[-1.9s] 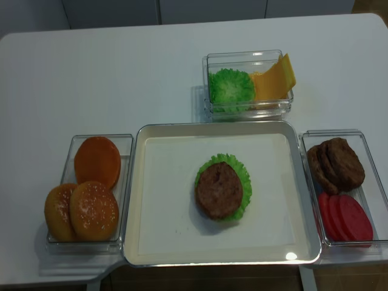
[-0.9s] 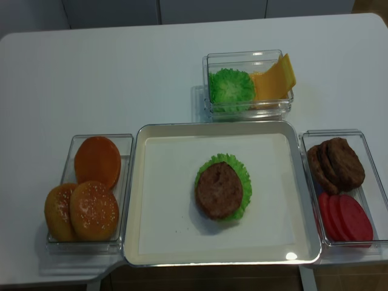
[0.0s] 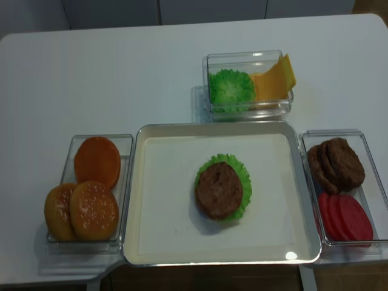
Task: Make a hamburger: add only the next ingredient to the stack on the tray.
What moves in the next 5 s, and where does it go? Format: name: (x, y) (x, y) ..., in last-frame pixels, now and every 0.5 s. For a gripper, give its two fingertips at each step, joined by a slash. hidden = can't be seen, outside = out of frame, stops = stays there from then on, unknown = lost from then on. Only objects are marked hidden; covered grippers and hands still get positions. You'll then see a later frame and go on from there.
yellow cheese slice: (276, 81) (276, 81) (276, 81) (276, 81) (276, 81) (276, 81) (277, 81) (278, 80) (281, 79) (292, 80) (289, 101)
black robot gripper: outside outside (354, 109)/(368, 127) (329, 91)/(341, 111) (305, 73)/(313, 94) (285, 59)/(292, 81) (287, 61)/(292, 78) (289, 63)/(292, 76) (292, 66)/(294, 74) (298, 66)/(299, 75) (292, 88)/(293, 96)

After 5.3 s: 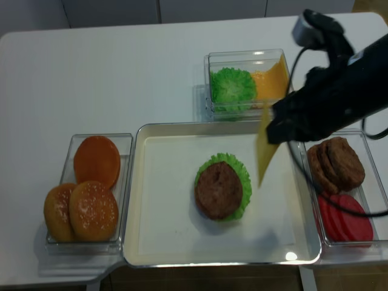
yellow cheese slice: (267, 144) (204, 173) (204, 186) (215, 188) (217, 188) (221, 189) (221, 190) stops
black robot gripper: (270, 130)/(272, 138) (209, 162)/(210, 170) (206, 175)/(209, 183) (221, 177)/(224, 183) (223, 177)/(226, 183) (226, 177)/(230, 184) (233, 173)/(245, 186) (287, 163)/(296, 178) (340, 153)/(347, 170) (375, 147)/(380, 165) outside

